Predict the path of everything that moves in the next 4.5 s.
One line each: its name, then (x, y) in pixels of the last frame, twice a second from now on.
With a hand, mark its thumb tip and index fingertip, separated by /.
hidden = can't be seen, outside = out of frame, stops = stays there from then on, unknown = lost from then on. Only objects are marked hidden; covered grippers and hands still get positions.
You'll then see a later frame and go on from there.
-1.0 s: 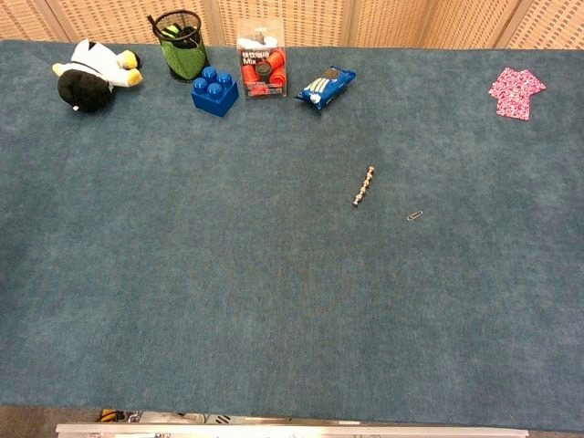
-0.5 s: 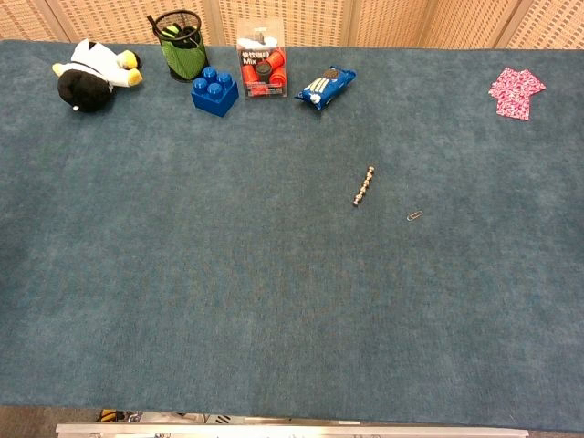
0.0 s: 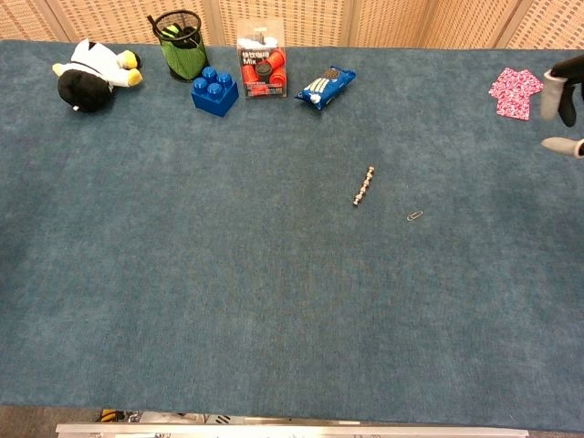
metallic magnetic bead rod: (364, 186) (364, 186) (364, 186) (364, 186) (364, 186) (364, 186) (362, 185) (362, 178) (383, 179) (411, 196)
robot hand: (543, 143)/(547, 117) (443, 171)/(438, 151) (387, 188)/(377, 171) (370, 197)/(359, 182) (363, 200)/(355, 189) (360, 203)/(352, 193) (356, 201)/(351, 194) (356, 192)/(351, 187) (376, 195)/(370, 188) (404, 213)/(398, 205)

